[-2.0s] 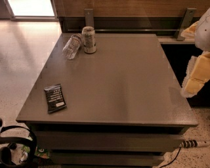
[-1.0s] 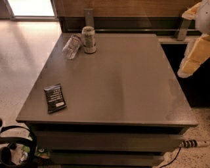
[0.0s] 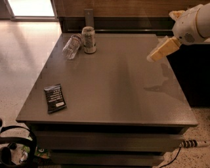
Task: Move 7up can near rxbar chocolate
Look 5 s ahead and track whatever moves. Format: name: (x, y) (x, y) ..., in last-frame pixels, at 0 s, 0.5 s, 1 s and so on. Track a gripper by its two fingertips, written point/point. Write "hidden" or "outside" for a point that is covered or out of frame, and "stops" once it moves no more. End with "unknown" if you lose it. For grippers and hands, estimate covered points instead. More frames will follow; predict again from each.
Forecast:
robot gripper: (149, 59)/(170, 14) (135, 47)/(161, 7) (126, 40)/(152, 2) (122, 37)/(147, 2) (118, 34)/(142, 1) (110, 37)/(133, 9) (102, 45)/(123, 21) (94, 49)/(114, 27) (87, 49)/(107, 29) (82, 49)/(100, 31) (81, 46)/(94, 33)

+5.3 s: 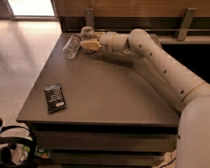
silver 7up can: (88, 40) (87, 41) (86, 41) (87, 41) (91, 41) (90, 50) (88, 61) (81, 77) (78, 84) (77, 85) (76, 86)
robot gripper: (81, 44)/(90, 34) (81, 44)/(89, 34) (80, 43)/(87, 35) (82, 42)/(88, 34) (85, 44)/(92, 35) (84, 54)/(91, 42) (83, 66)/(90, 51) (77, 84)/(83, 66) (74, 92)/(80, 73) (73, 94)/(80, 74) (72, 95)/(79, 74)

